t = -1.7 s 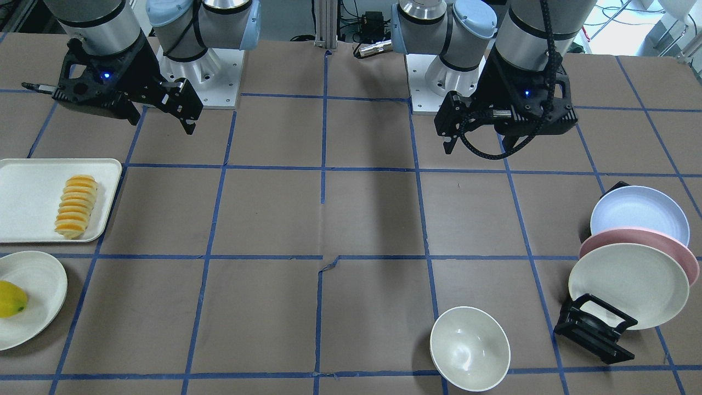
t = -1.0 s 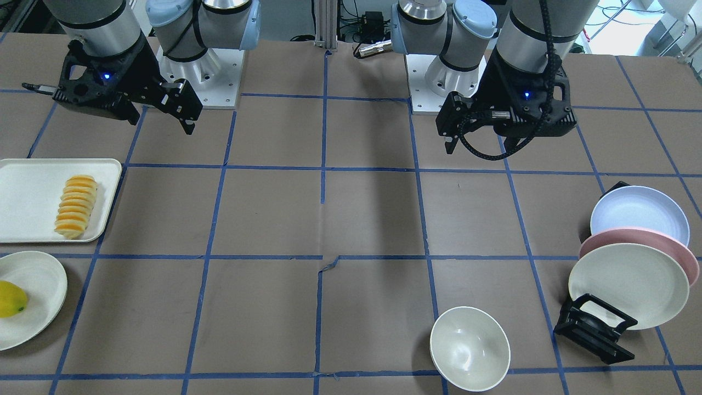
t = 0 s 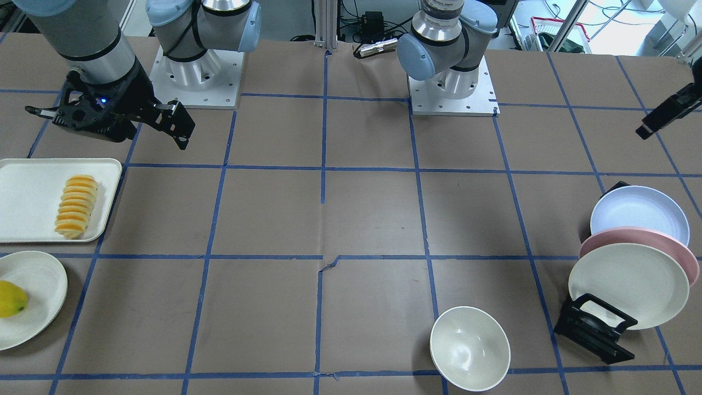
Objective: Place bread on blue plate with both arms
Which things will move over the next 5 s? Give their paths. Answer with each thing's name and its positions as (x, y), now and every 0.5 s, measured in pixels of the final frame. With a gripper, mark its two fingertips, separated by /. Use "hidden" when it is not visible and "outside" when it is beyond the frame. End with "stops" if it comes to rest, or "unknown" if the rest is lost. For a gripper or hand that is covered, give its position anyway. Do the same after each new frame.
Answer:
ridged yellow bread: (76, 206) (76, 206) (76, 206) (76, 206) (75, 205) (75, 201) (74, 197) (73, 192) (74, 184) (111, 181) (150, 181)
blue plate: (639, 221) (639, 221) (639, 221) (639, 221) (640, 218) (642, 211) (644, 203) (634, 188) (580, 155) (466, 200) (384, 229)
robot's left gripper: (677, 115)/(641, 136) outside/(678, 170) (697, 174)/(670, 195) (690, 191)/(665, 210) (681, 199)/(662, 213) (671, 208)/(666, 212) (675, 208)/(675, 208) (680, 166)/(680, 166) (623, 141)/(623, 141) (512, 196)/(512, 196) (412, 234)/(412, 234)
robot's right gripper: (184, 146)/(136, 137) (127, 170)/(79, 166) (86, 194)/(39, 195) (73, 207)/(29, 211) (80, 210)/(40, 214) (91, 212)/(55, 216) (88, 207)/(72, 208) (79, 199)/(71, 199) (75, 191)/(69, 191) (105, 187)/(98, 187) (157, 188)/(150, 187)

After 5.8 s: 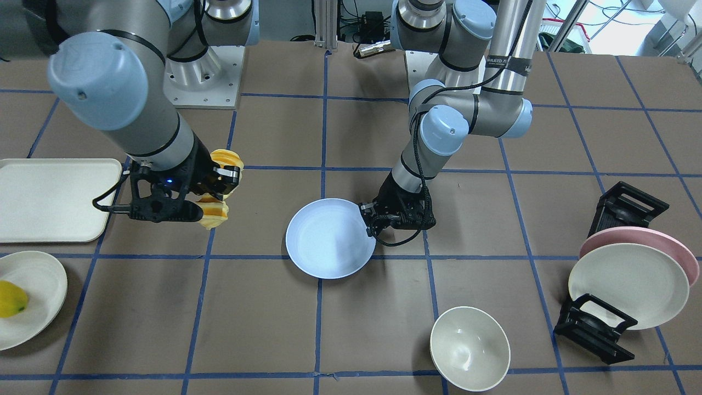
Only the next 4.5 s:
ridged yellow bread: (219, 189) (265, 204) (310, 219) (325, 231) stops
robot's left gripper: (371, 234)/(371, 234) (391, 230)/(365, 229) (434, 226)/(397, 226) (475, 195)/(429, 193) (495, 165)/(445, 162) (501, 148)/(448, 147) stops
robot's right gripper: (219, 196)/(213, 195) (267, 207)/(260, 208) (312, 224)/(306, 224) (334, 232)/(328, 232) (338, 236)/(331, 237) (349, 234)/(320, 238) (353, 232)/(314, 236) (322, 215)/(279, 218) (227, 200)/(178, 194) (196, 168)/(143, 159)

